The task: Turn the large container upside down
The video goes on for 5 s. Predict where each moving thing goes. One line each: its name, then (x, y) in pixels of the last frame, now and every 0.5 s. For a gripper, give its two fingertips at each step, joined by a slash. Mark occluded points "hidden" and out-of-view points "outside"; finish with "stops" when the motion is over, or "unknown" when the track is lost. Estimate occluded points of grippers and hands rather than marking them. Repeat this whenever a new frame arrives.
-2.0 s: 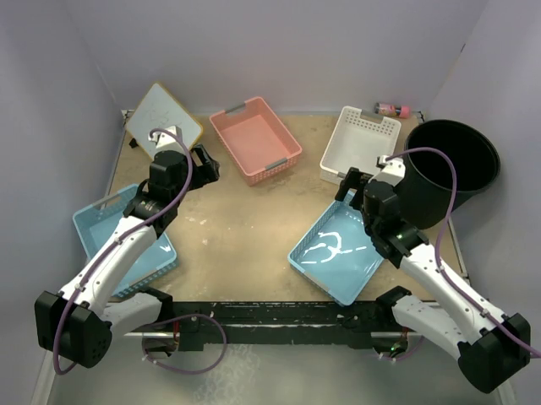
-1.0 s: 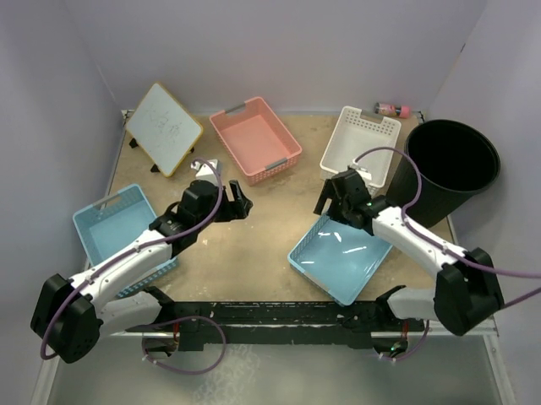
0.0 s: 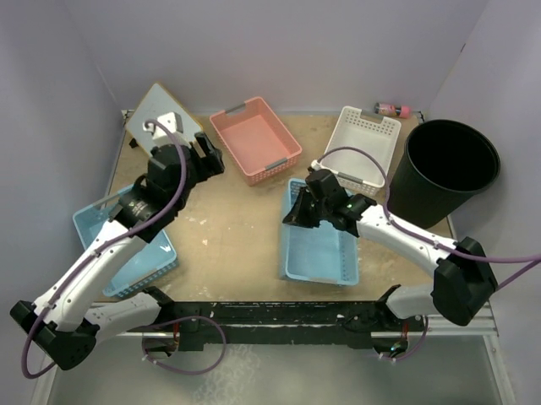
light blue perforated basket: (320, 233) (238, 221) (223, 236) (246, 240) (263, 239) (272, 234) (274, 233) (287, 231) stops
light blue perforated basket: (125, 240) (125, 240) (125, 240) (125, 240) (125, 240) (125, 240) (125, 240) (128, 240) (154, 230) (198, 199) (227, 193)
robot's left gripper: (192, 159)/(219, 151) (171, 137)/(198, 125) (171, 138)/(197, 125) (177, 142)/(204, 131) (174, 169)/(201, 159) (136, 191)/(161, 176) (137, 217)/(158, 202) (163, 224)/(181, 213) (180, 220)/(182, 219) (205, 182)/(206, 181) (223, 181)/(224, 180)
robot's right gripper: (285, 221)/(285, 221) (230, 212)/(230, 212) (222, 214)/(222, 214) (263, 216)/(263, 216) (305, 228)/(320, 231) (274, 209)/(293, 204) (229, 234)/(246, 219) (255, 235)/(272, 221) (266, 213)/(287, 202) (282, 201)/(304, 194) (285, 203)/(307, 197)

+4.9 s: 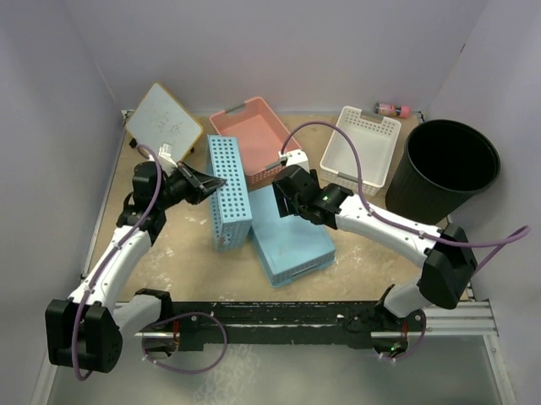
light blue perforated basket: (287, 231) (287, 231) (287, 231) (287, 231) (287, 231) (287, 231) (267, 237) (223, 247) stops
light blue perforated basket: (228, 192) (216, 200) (211, 203) (201, 203) (182, 230) (182, 230) (174, 233) (148, 241) stops
pink perforated basket: (255, 140) (255, 140) (255, 140) (255, 140) (255, 140) (255, 140) (255, 140) (255, 140) (255, 140) (255, 140) (241, 125)
robot's left gripper: (223, 181)/(223, 180) (210, 191)/(210, 190) (198, 198)/(201, 194) (171, 203)/(176, 198) (135, 232)/(143, 226) (155, 200)/(173, 190) (192, 188)/(211, 181) (184, 183)/(204, 175) (176, 186)/(197, 176) (170, 190)/(191, 179) (170, 191)/(191, 180)
robot's right gripper: (284, 203)/(306, 197) (285, 203)/(307, 197) (286, 203)/(308, 197) (286, 203)/(308, 197) (282, 206)/(304, 200) (303, 191)/(326, 189) (269, 222)/(288, 220) (255, 201)/(277, 195) (234, 157)/(255, 147) (233, 160)/(240, 156) (231, 135)/(232, 135)

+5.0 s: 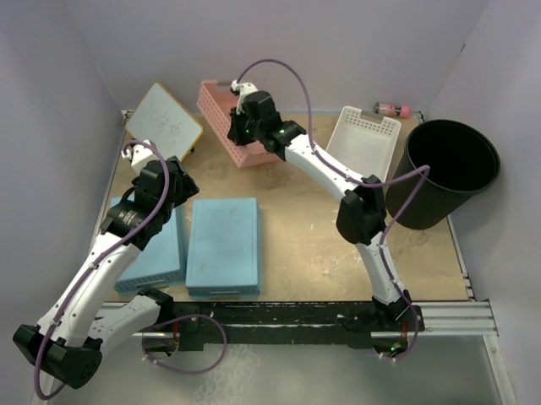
pink perforated basket: (241, 125) (243, 124) (223, 130) (245, 136) (247, 142) (238, 149) (227, 149) (224, 149) stops
white perforated basket: (360, 150) (360, 150) (360, 150) (360, 150) (360, 150) (360, 150) (360, 150) (360, 150) (359, 148) (334, 141) (280, 145)
robot's right gripper: (231, 134)/(231, 134) (240, 124)/(241, 124) (230, 126)/(230, 127) (256, 125)/(257, 126) (272, 138)/(279, 150) (273, 140)/(288, 152) (237, 151)/(252, 157) (313, 122)/(341, 128) (327, 152)/(332, 153) (312, 126)/(312, 126) (274, 140)/(274, 141)

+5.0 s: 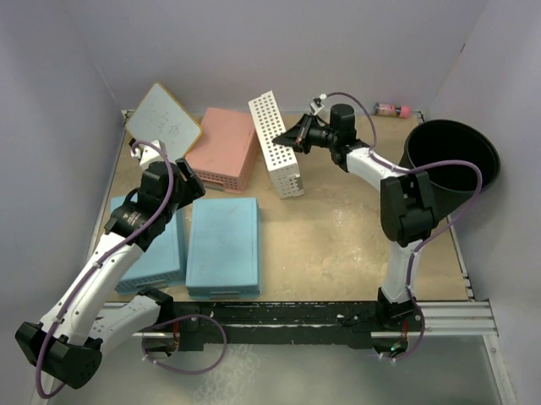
white perforated basket: (276, 145) (288, 146) (294, 145) (297, 146) (298, 147) (298, 147) (300, 147) (301, 147) (302, 144) (306, 143) (309, 142)
robot's right gripper: (274, 141)/(274, 141) (291, 138)/(292, 143) (300, 138)/(306, 149) (305, 139)/(317, 150) (307, 138)/(323, 145) (312, 137)/(320, 140) (314, 136)/(327, 140) (317, 129)/(326, 131) (319, 131)/(320, 131) (320, 132)/(320, 132) (339, 133)/(339, 133)

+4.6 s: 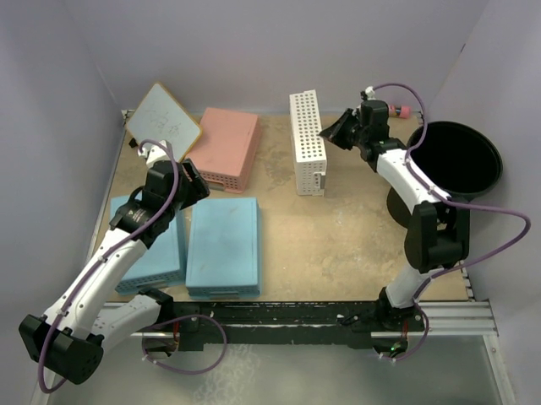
white perforated basket: (308, 143) (310, 141) (311, 139) (315, 147) (318, 154) stops
large black bucket: (444, 175) (444, 175) (444, 175) (444, 175) (444, 175) (444, 175) (440, 183) (428, 189) (394, 187) (343, 196) (305, 211)
robot's left gripper: (186, 191)/(206, 183) (185, 191)/(205, 183) (185, 191)/(205, 183) (186, 193)/(205, 185) (194, 192)/(214, 184) (251, 201)/(273, 202) (248, 198)/(271, 200) (245, 196)/(268, 198) (229, 191)/(253, 192) (219, 185)/(243, 182) (240, 188)/(262, 186)
robot's right gripper: (323, 133)/(323, 134) (339, 133)/(339, 133) (344, 134)/(344, 134) (341, 156)/(342, 156) (325, 128)/(345, 132) (391, 133)/(429, 142) (402, 155)/(407, 157) (396, 154)/(396, 155) (379, 160)/(379, 160) (338, 160)/(339, 160) (349, 182)/(349, 182)

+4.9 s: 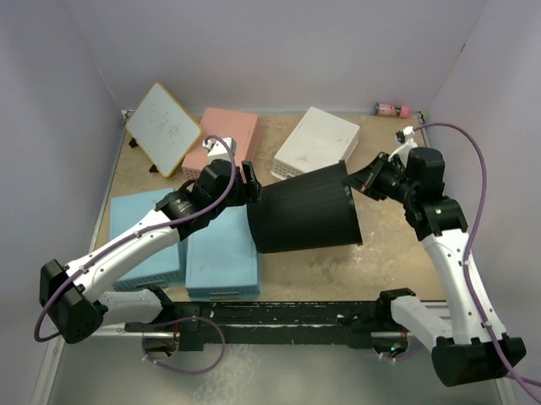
large black bucket: (305, 210) (307, 216) (307, 221) (306, 219) (310, 219) (319, 219) (322, 217) (310, 224) (295, 253) (309, 299) (308, 299)
robot's left gripper: (237, 188)/(260, 186) (258, 194)/(278, 191) (283, 197)/(300, 195) (247, 197)/(269, 194) (260, 213)/(278, 207) (270, 208)/(286, 202) (273, 193)/(291, 186) (284, 167)/(299, 161) (309, 165)/(320, 161) (311, 165)/(322, 161) (282, 168)/(302, 167)
robot's right gripper: (345, 179)/(345, 179) (353, 194)/(356, 195) (355, 193)/(361, 195) (354, 191)/(368, 196) (353, 198)/(366, 200) (361, 197)/(364, 198) (363, 192)/(368, 194) (360, 200)/(368, 205) (338, 226)/(344, 230) (335, 224)/(344, 230) (341, 204)/(362, 213)

